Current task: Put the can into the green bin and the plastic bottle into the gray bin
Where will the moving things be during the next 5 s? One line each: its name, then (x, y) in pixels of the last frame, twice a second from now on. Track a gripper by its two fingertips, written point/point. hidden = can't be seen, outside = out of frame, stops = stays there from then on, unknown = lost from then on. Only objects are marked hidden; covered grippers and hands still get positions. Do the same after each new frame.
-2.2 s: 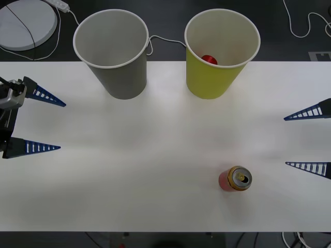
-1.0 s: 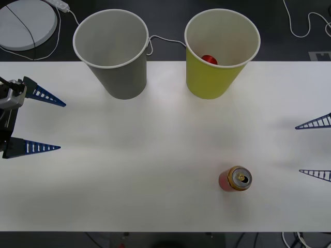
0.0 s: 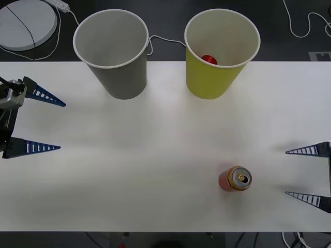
red and gold soda can: (235, 179) (235, 179) (235, 179) (235, 179) (235, 179) (234, 177) (236, 174) (244, 166) (254, 154) (271, 143) (284, 130)
robot's right gripper: (287, 192)/(286, 155) (266, 196)/(269, 160) (251, 199)/(254, 163) (237, 196)/(241, 162) (223, 194)/(228, 161) (222, 189)/(225, 166) (223, 180)/(224, 172) (231, 173)/(231, 164) (243, 162)/(243, 154) (260, 149)/(261, 141) (270, 136)/(273, 129)

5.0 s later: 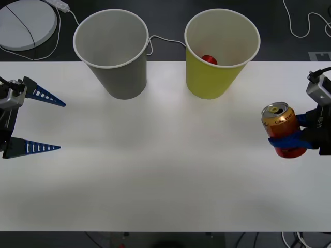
red and gold soda can: (284, 130) (286, 93) (289, 55) (263, 28) (242, 15) (232, 21) (222, 48) (222, 66) (225, 69) stops
robot's right gripper: (270, 136)/(273, 129) (282, 100)/(287, 94) (273, 65)/(277, 59) (249, 38)/(254, 33) (228, 25)/(234, 20) (226, 23)/(233, 17) (220, 32)/(241, 8) (236, 28)/(253, 4) (270, 41)/(278, 11) (294, 75)/(295, 39) (304, 114)/(302, 74)

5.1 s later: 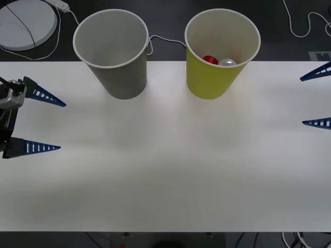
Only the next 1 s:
robot's right gripper: (305, 122)/(302, 82) (304, 148)/(301, 107) (292, 160)/(291, 118)

